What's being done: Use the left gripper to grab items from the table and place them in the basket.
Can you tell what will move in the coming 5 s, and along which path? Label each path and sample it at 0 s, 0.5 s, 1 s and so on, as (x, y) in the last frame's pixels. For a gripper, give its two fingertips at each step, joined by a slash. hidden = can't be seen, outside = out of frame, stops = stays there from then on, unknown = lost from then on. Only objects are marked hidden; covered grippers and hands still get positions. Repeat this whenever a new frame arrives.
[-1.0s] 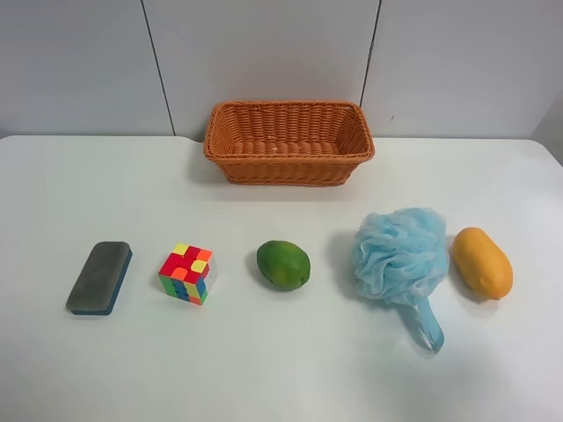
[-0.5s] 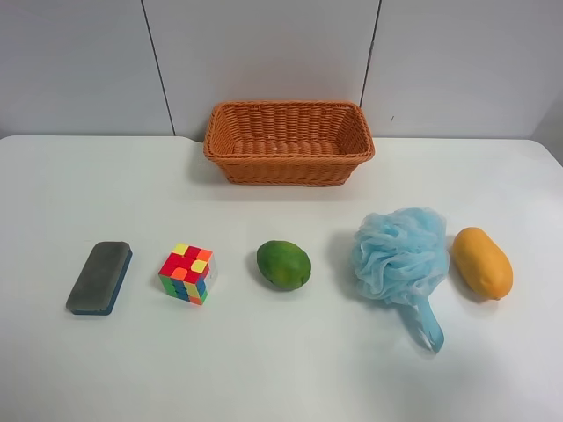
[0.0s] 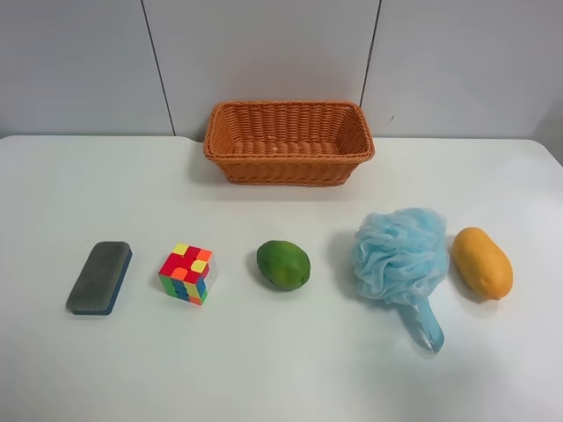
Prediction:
multicolored puzzle cube: (187, 273) (187, 273) (187, 273) (187, 273) (187, 273) (184, 273) (193, 240) (220, 175) (247, 110) (269, 116) (277, 135)
black robot gripper: outside (81, 206)/(87, 186) (157, 249)/(162, 232) (203, 279)/(206, 259) (208, 285)/(211, 264) (203, 282)/(209, 265) (209, 250)/(216, 233) (234, 185)/(242, 168) (259, 119)/(268, 103) (281, 128)/(288, 112) (289, 143)/(294, 126)

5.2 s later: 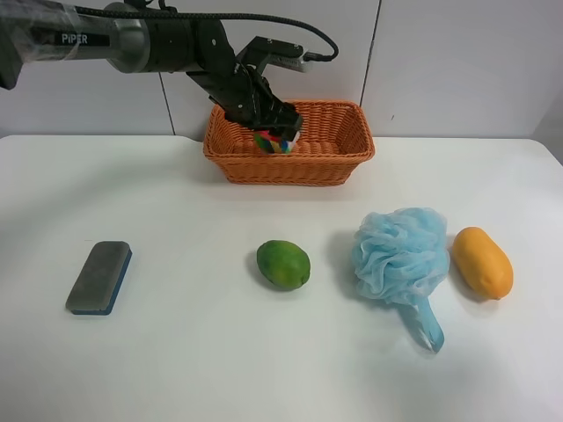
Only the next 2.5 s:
multicolored puzzle cube: (277, 136) (284, 138) stops
black robot gripper: (289, 142)/(294, 125) (282, 139)/(287, 120) (277, 136)/(282, 118) outside outside outside

